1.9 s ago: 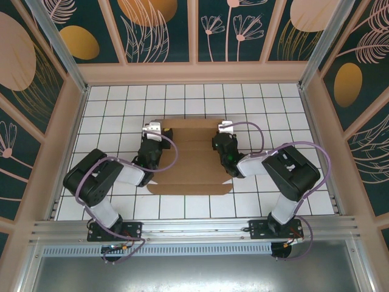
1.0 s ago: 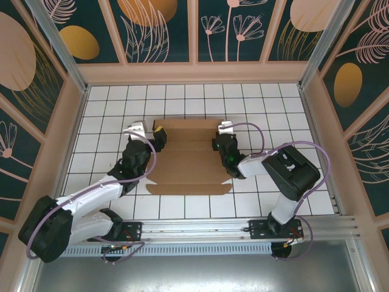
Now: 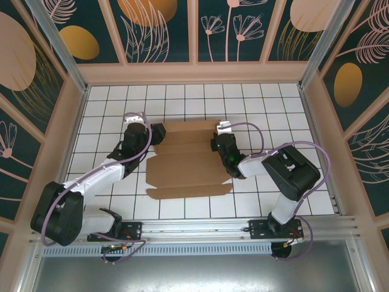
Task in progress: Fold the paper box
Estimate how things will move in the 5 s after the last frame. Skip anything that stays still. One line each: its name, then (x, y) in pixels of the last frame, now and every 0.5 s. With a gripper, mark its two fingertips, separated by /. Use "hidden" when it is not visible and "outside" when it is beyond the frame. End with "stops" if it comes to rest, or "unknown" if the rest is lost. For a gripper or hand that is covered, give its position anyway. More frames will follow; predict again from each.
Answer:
brown cardboard box: (188, 160) (187, 161) (187, 161) (188, 160) (188, 160) (188, 160) (189, 148) (190, 135) (191, 133) (200, 128) (193, 124)
robot's left gripper: (148, 129)/(160, 126) (148, 132)/(158, 127) (148, 131)/(158, 127) (148, 131)/(158, 127) (136, 130)/(154, 122) (129, 114)/(150, 112) (120, 113)/(142, 110) (114, 103)/(137, 98) (121, 106)/(143, 103) (121, 107)/(142, 104) (120, 109)/(141, 105)
robot's right gripper: (219, 131)/(220, 131) (210, 133)/(223, 130) (215, 119)/(224, 117) (215, 123)/(222, 122) (213, 104)/(219, 102) (201, 117)/(202, 117) (201, 109)/(201, 109) (214, 118)/(221, 119) (196, 118)/(208, 116) (218, 125)/(224, 127) (212, 120)/(224, 125)

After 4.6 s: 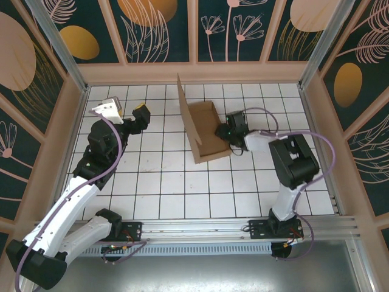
brown cardboard box: (202, 127) (190, 124) (178, 120) (170, 119) (172, 123) stops
robot's left gripper: (121, 108)/(142, 104) (120, 110)/(141, 106) (122, 114)/(143, 110) (125, 114)/(146, 111) (125, 114)/(147, 112) (124, 115)/(146, 113) stops
robot's right gripper: (218, 131)/(226, 135) (213, 112)/(225, 114) (196, 112)/(205, 108) (203, 126)/(206, 124) (202, 125)/(208, 123) (207, 137)/(210, 135) (211, 136)/(213, 135) (206, 137)/(215, 132) (201, 125)/(208, 122) (204, 130)/(206, 129) (205, 130)/(206, 129)

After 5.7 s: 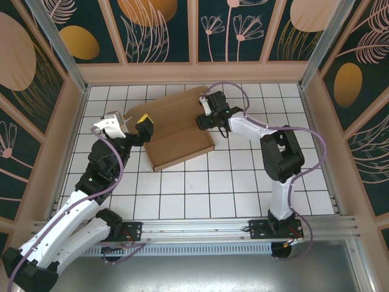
brown cardboard box: (172, 127) (172, 127) (172, 126) (171, 125) (171, 125) (168, 124) (165, 120) (186, 114) (190, 115) (188, 117) (187, 118)
robot's left gripper: (123, 117)/(146, 115) (123, 117)/(146, 115) (117, 114)/(141, 109) (100, 119)/(123, 109) (87, 127)/(108, 111) (89, 126)/(110, 111) (89, 130)/(110, 114) (110, 118)/(133, 112) (133, 99)/(150, 105) (124, 86)/(141, 89) (125, 77)/(140, 77)
robot's right gripper: (200, 122)/(211, 118) (197, 124)/(205, 121) (204, 126)/(213, 124) (216, 104)/(223, 96) (202, 98)/(208, 86) (197, 95)/(197, 95) (190, 101)/(190, 101) (224, 100)/(224, 100) (227, 108)/(227, 108) (225, 111)/(225, 111) (222, 110)/(222, 110)

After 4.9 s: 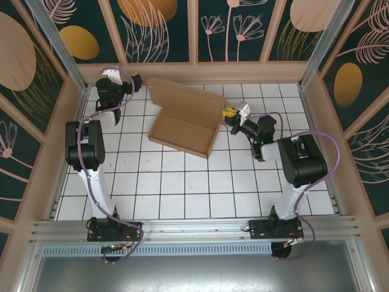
brown cardboard box: (187, 118) (185, 116) (181, 115) (183, 116) (181, 116) (179, 116) (179, 123) (178, 130) (176, 135) (174, 141) (174, 144)
robot's left gripper: (121, 74)/(137, 74) (132, 85)/(145, 84) (136, 99)/(148, 96) (137, 105)/(148, 102) (136, 108)/(147, 104) (135, 110)/(146, 105) (134, 114)/(144, 109) (134, 125)/(142, 118) (135, 130)/(142, 124) (133, 130)/(140, 124) (134, 143)/(140, 137)
robot's right gripper: (223, 111)/(224, 111) (221, 107)/(222, 107) (216, 103)/(216, 103) (214, 101)/(214, 101) (212, 98)/(212, 98) (210, 98)/(210, 98) (210, 106)/(211, 106) (211, 117)/(211, 117) (210, 124)/(210, 124) (206, 126)/(207, 126) (206, 142)/(208, 142)

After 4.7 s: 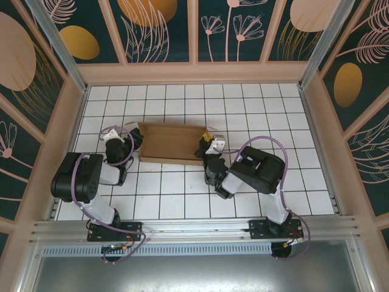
robot's left gripper: (133, 135)/(139, 129) (132, 145)/(138, 139) (130, 145)/(136, 139) (127, 145)/(133, 139) (121, 146)/(127, 139) (90, 148)/(95, 137) (119, 118)/(124, 113) (147, 146)/(151, 143) (145, 142)/(151, 139) (137, 134)/(150, 128) (141, 145)/(151, 139)
robot's right gripper: (206, 134)/(207, 134) (205, 144)/(209, 144) (203, 143)/(211, 141) (217, 150)/(224, 148) (238, 97)/(238, 97) (188, 116)/(188, 116) (193, 143)/(194, 143) (193, 148)/(194, 147) (203, 131)/(210, 130) (214, 126)/(228, 126) (211, 141)/(220, 143)

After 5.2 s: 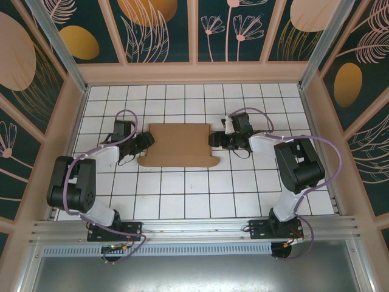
brown cardboard box: (179, 145) (182, 144) (185, 142) (188, 141) (189, 138) (190, 136) (190, 133) (192, 140) (192, 145) stops
robot's left gripper: (143, 145)/(152, 140) (146, 141)/(151, 138) (153, 139)/(158, 137) (157, 131)/(162, 129) (157, 131)/(163, 129) (158, 131)/(163, 129) (158, 130)/(163, 128) (161, 132)/(165, 130) (162, 137)/(166, 136) stops
robot's right gripper: (209, 142)/(219, 143) (210, 141)/(218, 142) (215, 136)/(226, 139) (189, 136)/(201, 127) (182, 155)/(189, 138) (189, 149)/(192, 139) (189, 149)/(193, 136) (220, 111)/(232, 109) (225, 125)/(238, 130) (223, 124)/(235, 131) (221, 131)/(232, 140)

